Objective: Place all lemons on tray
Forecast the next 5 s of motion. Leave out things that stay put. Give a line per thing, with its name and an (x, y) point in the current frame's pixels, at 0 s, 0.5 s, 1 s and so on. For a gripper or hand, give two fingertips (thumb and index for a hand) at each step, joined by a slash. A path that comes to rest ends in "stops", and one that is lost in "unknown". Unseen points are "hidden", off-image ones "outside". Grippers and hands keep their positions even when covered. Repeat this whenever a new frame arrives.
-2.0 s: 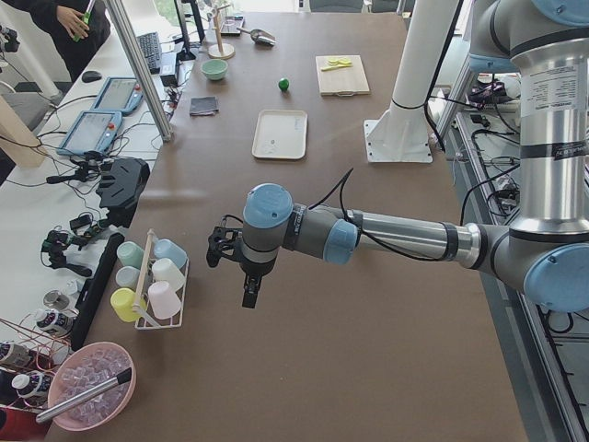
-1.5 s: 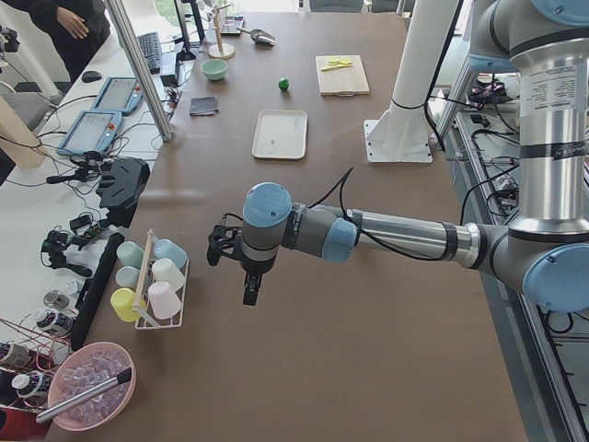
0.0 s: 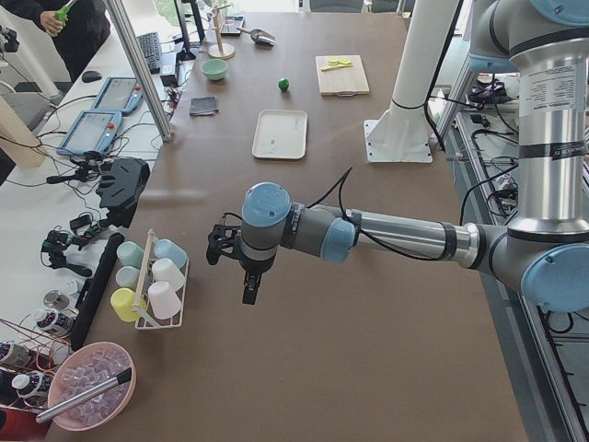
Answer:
metal stick with green handle: (70, 4) hidden hidden hidden (91, 4) (85, 7) (77, 11) (82, 8) (87, 4) (90, 3) (85, 10)
hand on the left: (63, 20)/(61, 29) (76, 11)/(74, 18) (87, 2)/(86, 9) (87, 3)/(86, 10) (87, 4)/(86, 11) (69, 12)/(67, 20) (49, 19)/(47, 29) (63, 13)/(61, 22) (78, 7)/(76, 15) (85, 6)/(83, 14) (71, 20)/(68, 28)
robot's left gripper: (249, 299)/(255, 267) (246, 295)/(254, 263) (242, 288)/(252, 258) (237, 278)/(248, 249) (255, 270)/(264, 241) (272, 258)/(284, 232) (288, 247)/(303, 225) (296, 249)/(311, 226) (304, 245)/(319, 224) (311, 244)/(327, 223) (324, 241)/(343, 223)
robot's right gripper: (298, 6)/outside (297, 5)/outside (288, 14)/(286, 7) (282, 31)/(279, 25) (279, 53)/(278, 46) (283, 74)/(276, 66) (284, 79)/(272, 72) (284, 84)/(272, 78) (285, 87)/(273, 81) (283, 85)/(275, 81) (278, 75)/(271, 71)

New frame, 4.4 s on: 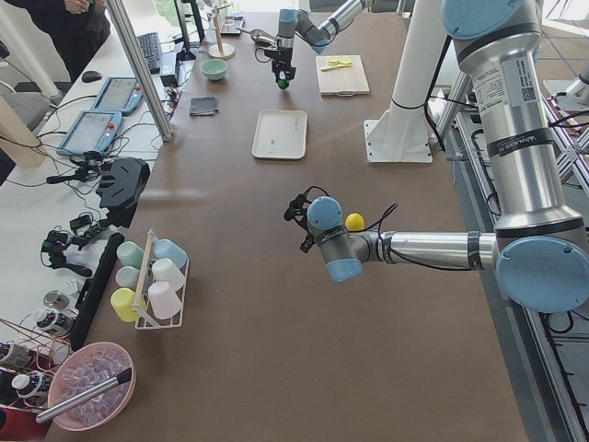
green lime: (283, 84) (283, 76) (282, 68) (282, 65) (283, 76) (283, 86) (281, 91) (279, 95) (277, 97) (275, 99) (273, 101)
yellow lemon: (354, 222) hidden hidden hidden hidden hidden hidden hidden (374, 231) stops
metal stick with green handle: (91, 2) (86, 8) (81, 15) (77, 19) hidden hidden hidden hidden (67, 24) (73, 20) (79, 14)
hand on the left: (88, 3)/(87, 10) (75, 16)/(72, 24) (61, 30)/(58, 38) (55, 35)/(51, 44) (71, 17)/(68, 25) (87, 1)/(83, 7) (87, 2)/(84, 8) (74, 18)/(72, 27) (56, 42)/(55, 52) (58, 46)/(57, 58) (67, 35)/(66, 46)
robot's left gripper: (308, 245)/(324, 224) (322, 241)/(340, 222) (326, 232)/(348, 219) (331, 217)/(353, 207) (334, 216)/(356, 206) (335, 218)/(357, 208) (336, 225)/(358, 215) (345, 225)/(363, 215) (353, 191)/(354, 190) (342, 183)/(346, 179) (337, 200)/(355, 184)
robot's right gripper: (284, 86)/(275, 82) (278, 78)/(271, 74) (280, 67)/(275, 62) (281, 66)/(277, 62) (281, 76)/(278, 72) (281, 89)/(278, 84) (279, 96)/(277, 91) (276, 100)/(274, 94) (274, 102)/(272, 96) stops

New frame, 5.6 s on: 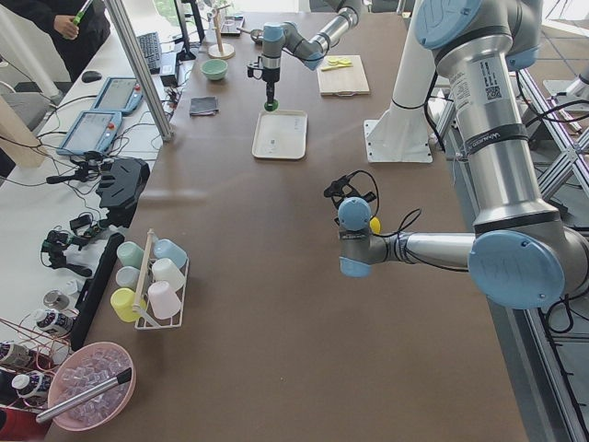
green lime: (271, 105) (276, 111) (281, 117) stops
metal stick with green handle: (87, 6) hidden hidden hidden (74, 10) (76, 9) (81, 6) (86, 3) (82, 19) (81, 26) (88, 17)
hand on the left: (78, 22)/(77, 32) (78, 13)/(76, 21) (78, 4)/(76, 9) (71, 11)/(69, 18) (62, 22)/(60, 32) (65, 22)/(63, 32) (75, 15)/(74, 25) (84, 9)/(82, 18) (67, 30)/(64, 40) (60, 40)/(57, 49) (75, 25)/(72, 33)
robot's left gripper: (344, 215)/(365, 200) (350, 220)/(372, 204) (353, 224)/(375, 209) (354, 229)/(378, 218) (355, 226)/(379, 217) (355, 223)/(379, 215) (355, 224)/(379, 216) (355, 225)/(378, 217) (355, 228)/(378, 220) stops
robot's right gripper: (267, 110)/(267, 103) (274, 116)/(274, 107) (266, 103)/(267, 95) (257, 86)/(259, 79) (251, 76)/(254, 70) (252, 67)/(255, 61) (256, 65)/(258, 58) (264, 55)/(264, 49) (270, 42)/(268, 36) (271, 37)/(269, 30) (271, 34)/(269, 28)

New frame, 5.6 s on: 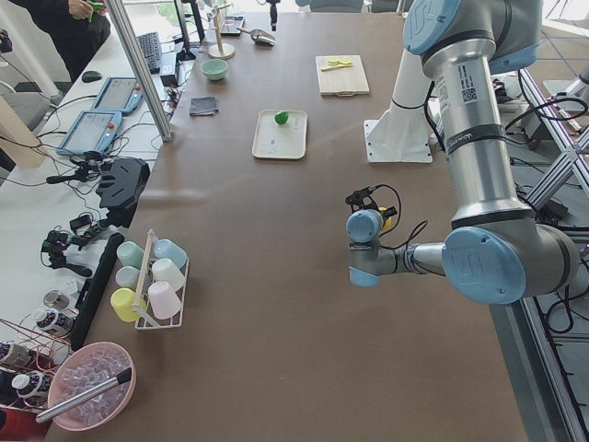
yellow lemon: (383, 219) (374, 182) hidden hidden (274, 128) (277, 127) hidden hidden hidden (277, 137) (278, 137)
metal stick with green handle: (96, 6) (80, 23) (80, 27) (85, 26) (91, 18) (89, 19) (90, 27) (90, 34) (92, 42) (93, 40) (90, 13)
hand on the left: (93, 6)/(90, 14) (58, 33)/(53, 42) (63, 33)/(57, 44) (74, 29)/(68, 39) (82, 20)/(76, 30) (79, 21)/(74, 32) (80, 30)/(74, 42) (81, 39)/(75, 51) (80, 47)/(77, 59) (80, 46)/(78, 57) (80, 17)/(79, 26)
hand on the right: (100, 8)/(98, 13) outside outside (128, 4)/(130, 8) outside outside outside (130, 5)/(132, 10) outside outside outside
robot's left gripper: (370, 221)/(387, 213) (365, 188)/(380, 177) (318, 153)/(328, 138) (275, 141)/(283, 126) (274, 136)/(279, 121) (275, 136)/(279, 122) (267, 137)/(274, 119) (238, 143)/(246, 124) (199, 179)/(213, 160) (192, 230)/(205, 204) (212, 284)/(225, 255)
robot's right gripper: (272, 30)/(271, 25) (281, 28)/(279, 23) (295, 22)/(293, 16) (294, 19)/(292, 12) (294, 17)/(292, 10) (293, 17)/(291, 10) (292, 17)/(290, 10) (291, 17)/(290, 10) (292, 17)/(291, 10) (292, 17)/(290, 10) (286, 17)/(285, 9)

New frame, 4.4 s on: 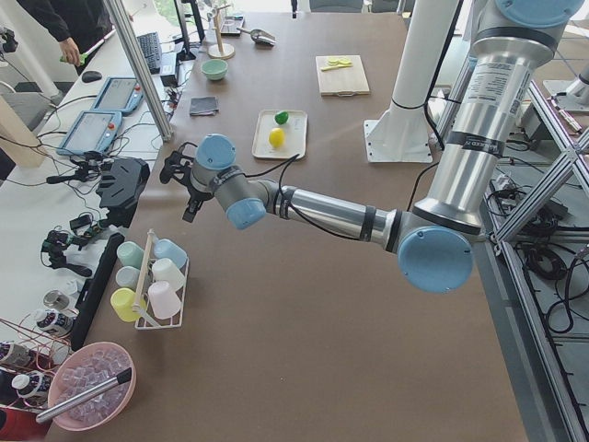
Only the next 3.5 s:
metal stick with green handle: (94, 47) (91, 20) (88, 5) (88, 11) (88, 21) (88, 32) (88, 43) (81, 24)
hand on the left: (80, 53)/(78, 64) (80, 24)/(79, 34) (81, 13)/(80, 22) (83, 34)/(83, 44) (80, 43)/(79, 54) (75, 48)/(73, 58) (70, 52)/(67, 62) (67, 30)/(65, 40)
robot's left gripper: (190, 217)/(203, 192) (210, 273)/(223, 245) (217, 293)/(229, 262) (245, 312)/(254, 279) (256, 323)/(264, 289) stops
robot's right gripper: (292, 17)/(291, 10) (288, 17)/(287, 10) (280, 14)/(279, 7) stops

